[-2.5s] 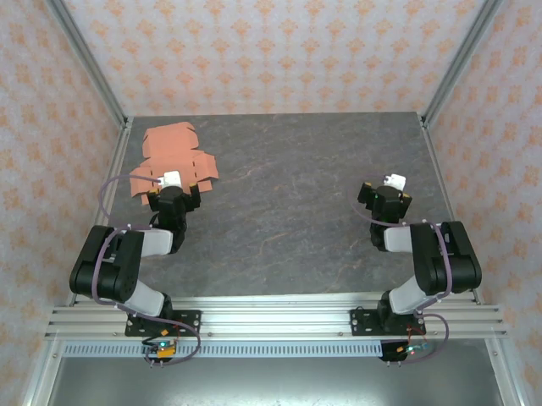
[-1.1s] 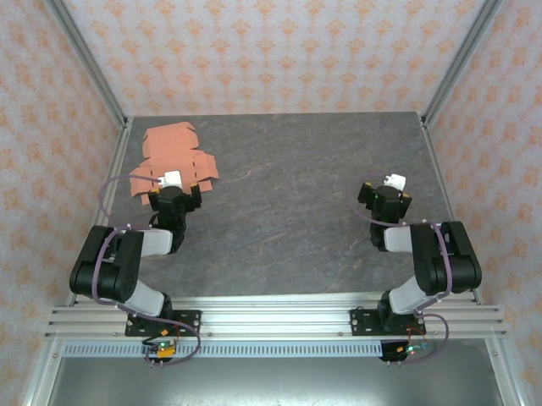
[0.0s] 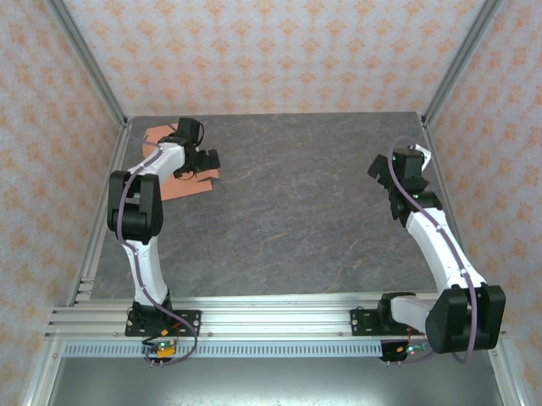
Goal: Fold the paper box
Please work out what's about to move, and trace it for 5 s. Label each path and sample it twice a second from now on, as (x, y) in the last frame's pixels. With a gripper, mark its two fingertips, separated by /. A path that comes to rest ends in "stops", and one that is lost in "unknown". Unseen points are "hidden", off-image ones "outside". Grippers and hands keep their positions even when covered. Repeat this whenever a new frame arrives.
salmon paper box: (173, 164) (200, 177) (249, 200) (260, 205) (260, 205) (257, 204) (255, 203) (252, 202) (248, 202) (260, 191) (282, 173)
robot's left gripper: (186, 171)/(212, 164) (219, 190)/(242, 179) (299, 210)/(322, 199) (246, 167)/(272, 158) (213, 218)/(242, 212) (206, 230)/(235, 226) (208, 233)/(237, 231) (210, 233)/(239, 231) (214, 228)/(243, 225) (218, 206)/(248, 201) (198, 193)/(228, 182)
robot's right gripper: (382, 163)/(411, 179) (373, 164)/(399, 180) (365, 173)/(382, 197) (337, 193)/(343, 219) (304, 196)/(309, 220) (300, 192)/(305, 212) (300, 192)/(304, 210) (299, 192)/(300, 202) (292, 182)/(292, 185) (293, 177)/(293, 177) (320, 128)/(320, 128)

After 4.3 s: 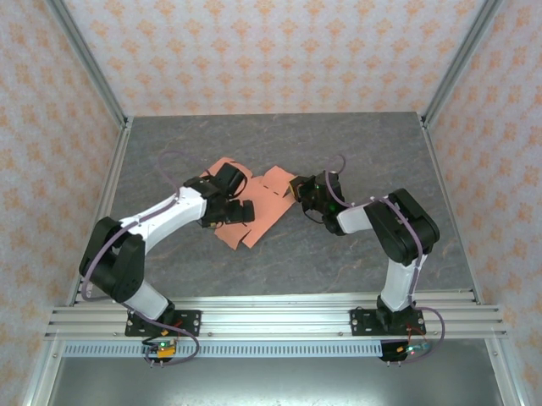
salmon paper box: (247, 201) (279, 177) (286, 168) (290, 161) (289, 161) (288, 161) (288, 161) (286, 161) (268, 174) (267, 200) (278, 220)
robot's left gripper: (217, 220)/(247, 217) (207, 193)/(238, 186) (194, 204)/(222, 191) (192, 218)/(220, 206) (194, 220)/(222, 208) (188, 219)/(217, 208) (186, 219)/(215, 210) (184, 219)/(214, 210) (176, 206)/(207, 199) (176, 202)/(208, 197) (190, 196)/(219, 197)
robot's right gripper: (290, 181)/(290, 182) (310, 156)/(310, 156) (284, 146)/(291, 146) (277, 176)/(294, 181) (310, 186)/(319, 204) (309, 185)/(312, 194) (311, 184)/(313, 193) (311, 186)/(311, 186) (300, 173)/(300, 173) (297, 178)/(297, 178) (288, 181)/(288, 181)

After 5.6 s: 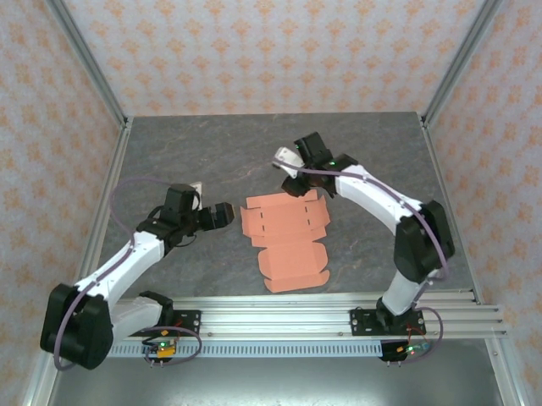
salmon paper box: (287, 237) (287, 237) (287, 234) (285, 226) (283, 219) (278, 216) (284, 214) (279, 197) (275, 196) (276, 196) (279, 194)
robot's left gripper: (204, 217)/(230, 212) (229, 222)/(247, 217) (243, 219)/(243, 219) (240, 208)/(240, 208) (239, 205)/(239, 205) (231, 206)/(232, 206) (217, 207)/(235, 208) (209, 206)/(227, 204) (207, 210)/(226, 210) (219, 208)/(237, 211) (232, 207)/(246, 211)
robot's right gripper: (286, 185)/(293, 175) (311, 185)/(323, 194) (298, 184)/(307, 199) (277, 178)/(281, 195) (273, 171)/(276, 188) (275, 176)/(276, 180) (274, 177)/(275, 178) (270, 170)/(270, 171) (266, 174)/(266, 176) stops

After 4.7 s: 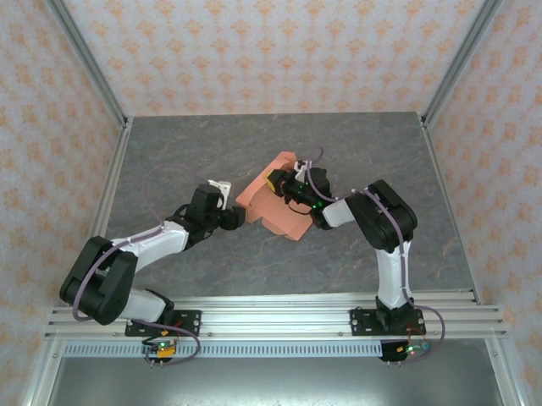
robot's left gripper: (224, 208)/(242, 211) (237, 209)/(251, 213) (245, 203)/(260, 208) (235, 199)/(253, 204) (218, 214)/(238, 219) (246, 209)/(260, 216) (249, 209)/(263, 216) (233, 215)/(252, 226) (250, 212)/(259, 218) (251, 209)/(262, 216) (251, 205)/(261, 209)

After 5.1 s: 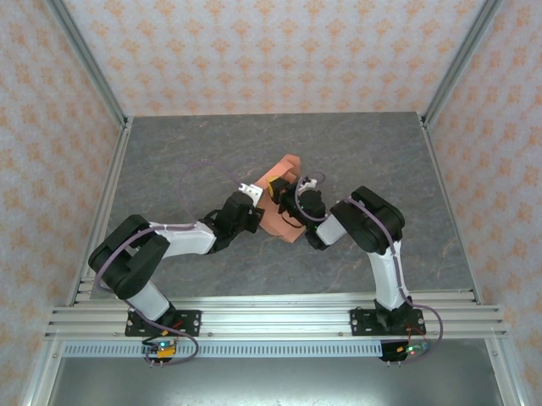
salmon paper box: (282, 200) (285, 203) (284, 212) (286, 215) (291, 222) (289, 223) (283, 226) (284, 229) (279, 228) (273, 223) (268, 217)
robot's left gripper: (250, 204)/(259, 208) (251, 201)/(255, 202) (254, 198)/(255, 198) (260, 201)/(261, 201) (267, 204)/(267, 204) (267, 202)/(271, 205) (270, 201)/(270, 201) (271, 203)/(272, 203) (261, 202)/(269, 207) (263, 200)/(263, 200) (252, 190)/(253, 190)
robot's right gripper: (268, 180)/(268, 180) (268, 183)/(267, 186) (280, 191)/(278, 201) (324, 180)/(332, 194) (302, 187)/(321, 188) (290, 199)/(301, 200) (287, 201)/(296, 203) (290, 201)/(303, 204) (284, 202)/(294, 205) (286, 202)/(299, 205) (314, 195)/(330, 189)

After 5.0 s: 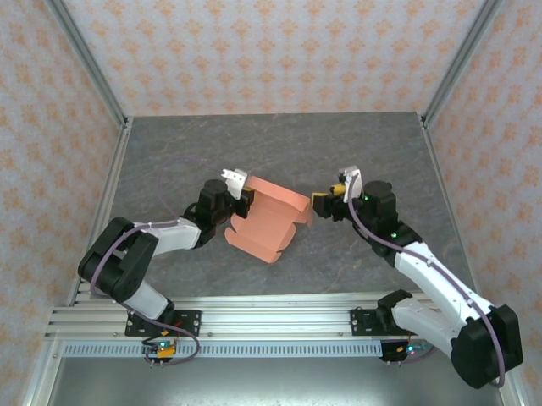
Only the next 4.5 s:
salmon paper box: (268, 217) (268, 217) (266, 217) (270, 219) (275, 218) (281, 216) (282, 216) stops
robot's left gripper: (252, 190)/(253, 190) (254, 192)/(255, 193) (251, 196)/(252, 196) (250, 201)/(251, 201) (253, 202)/(253, 202) (258, 200)/(259, 200) (255, 203)/(256, 203) (255, 204)/(256, 204) (257, 203)/(258, 203) (258, 200)/(258, 200)
robot's right gripper: (314, 194)/(330, 188) (307, 212)/(317, 201) (294, 204)/(300, 198) (290, 199)/(297, 194) (295, 192)/(301, 189) (299, 180)/(311, 179) (295, 179)/(310, 177) (297, 179)/(308, 176) (300, 175)/(313, 174) (301, 190)/(318, 180)

